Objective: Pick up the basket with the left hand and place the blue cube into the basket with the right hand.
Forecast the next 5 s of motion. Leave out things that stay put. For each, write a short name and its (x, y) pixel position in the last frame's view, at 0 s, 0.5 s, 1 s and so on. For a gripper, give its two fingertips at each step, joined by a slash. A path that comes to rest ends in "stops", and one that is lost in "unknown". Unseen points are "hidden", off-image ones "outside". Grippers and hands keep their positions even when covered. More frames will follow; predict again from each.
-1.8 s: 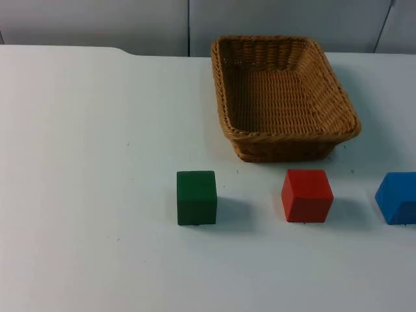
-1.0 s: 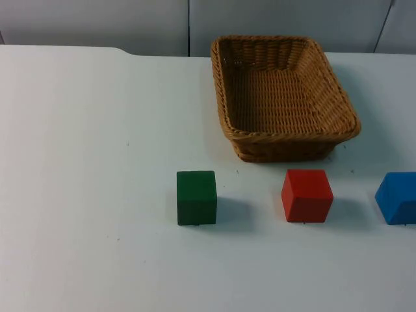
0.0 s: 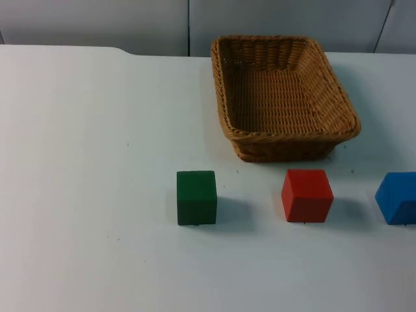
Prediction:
brown wicker basket: (285, 99) (285, 99) (285, 99) (285, 99) (285, 99) (285, 99) (285, 99) (285, 99) (288, 98) (287, 95) (281, 80)
robot's left gripper: outside outside outside outside (114, 29)/(159, 15) (186, 79)/(226, 65) (211, 109)/(251, 98) (212, 114)/(252, 103) (230, 115)/(262, 107) (235, 97)/(249, 92) (239, 76)/(244, 73)
robot's right gripper: outside outside outside outside (412, 167)/outside (410, 165)/outside (410, 165)/outside (409, 163)/outside (408, 162)/outside (406, 157)/outside (405, 155)/outside

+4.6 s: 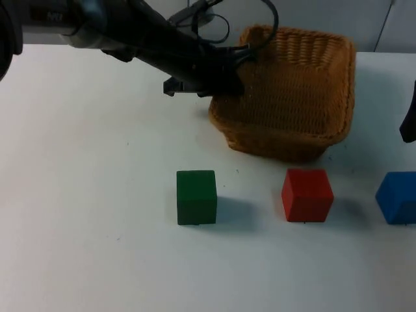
brown wicker basket: (286, 94) (279, 76) (272, 57) (225, 72) (151, 107) (151, 109) (152, 110) stops
blue cube: (403, 198) (403, 198) (403, 198) (403, 198) (403, 198) (403, 198) (404, 198) (408, 191) (415, 156) hidden hidden
robot's left gripper: (237, 92)/(244, 89) (240, 67)/(244, 63) (230, 41)/(236, 37) (163, 63)/(169, 59) (83, 108)/(91, 104) (86, 108)/(93, 104) (86, 109)/(94, 105) stops
robot's right gripper: (406, 157)/outside (405, 155)/outside (403, 149)/outside (403, 147)/outside (398, 147)/outside (376, 185)/outside (373, 213)/outside (381, 222)/(413, 221) (394, 195)/outside outside outside

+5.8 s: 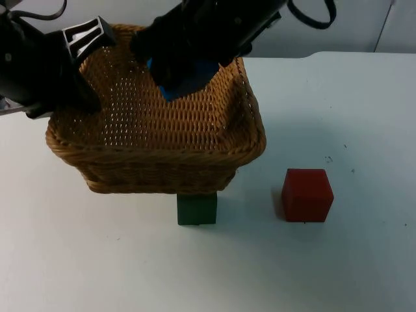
brown wicker basket: (156, 109) (155, 111) (154, 112) (141, 109) (85, 96) (60, 117) (60, 137) (67, 156) (60, 157) (57, 159) (57, 159)
blue cube: (183, 69) (176, 97) (174, 97) (161, 93) (110, 82) (87, 105) (87, 123) (91, 139) (85, 140) (79, 142) (79, 142)
robot's left gripper: (90, 110)/(97, 106) (90, 110)/(97, 106) (90, 110)/(97, 106) (84, 104)/(92, 100) (16, 91)/(24, 87) outside outside/(5, 137) outside/(5, 166) outside outside/(1, 162) outside
robot's right gripper: (149, 104)/(180, 91) (143, 130)/(173, 117) (128, 115)/(182, 92) (180, 21)/outside outside (334, 7)/outside outside outside outside outside outside

